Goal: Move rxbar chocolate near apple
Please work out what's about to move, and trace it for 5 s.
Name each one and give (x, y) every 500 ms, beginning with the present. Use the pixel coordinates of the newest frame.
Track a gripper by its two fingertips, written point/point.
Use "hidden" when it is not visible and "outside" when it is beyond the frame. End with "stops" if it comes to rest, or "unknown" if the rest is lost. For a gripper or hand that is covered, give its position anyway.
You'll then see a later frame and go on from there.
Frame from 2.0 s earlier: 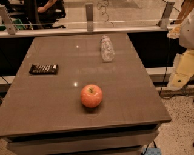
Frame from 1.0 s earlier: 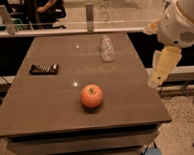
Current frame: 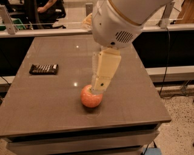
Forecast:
robot gripper with yellow fingers: (96, 92)/(82, 25) (93, 87)/(80, 21) (77, 74)/(69, 18) (59, 78)/(55, 26) (41, 83)/(41, 34) (37, 89)/(40, 47) (36, 92)/(40, 54) (37, 90)/(42, 53) (39, 85)/(46, 51) (40, 84)/(47, 53) (41, 82)/(48, 55)

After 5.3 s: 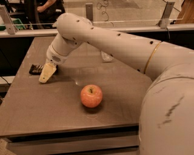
black rxbar chocolate bar: (44, 70) (43, 70) (42, 73) (52, 65) (63, 58) (70, 53) (79, 55) (98, 58) (116, 60) (126, 70) (131, 79)
robot gripper with yellow fingers: (42, 81)/(48, 56) (42, 79)/(46, 62) (42, 77)/(45, 67) (53, 70)/(56, 59) (64, 64)/(66, 51) (71, 59)/(74, 46) (80, 61)/(83, 48) (98, 65)/(101, 51) (117, 67)/(120, 51) (126, 77)/(130, 61) (131, 86)/(134, 70)

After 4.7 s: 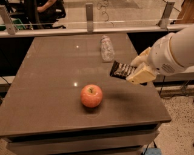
black rxbar chocolate bar: (129, 73) (131, 81) (126, 88) (122, 93) (122, 97) (122, 102) (121, 100) (122, 98) stops
robot gripper with yellow fingers: (129, 81)/(133, 64) (130, 89)/(133, 73) (125, 95)/(128, 79) (121, 100)/(124, 85) (122, 104)/(124, 89) (122, 109)/(123, 94) (121, 105)/(123, 91) (122, 112)/(127, 81) (126, 106)/(133, 67) (131, 94)/(140, 50) (137, 81)/(147, 34)

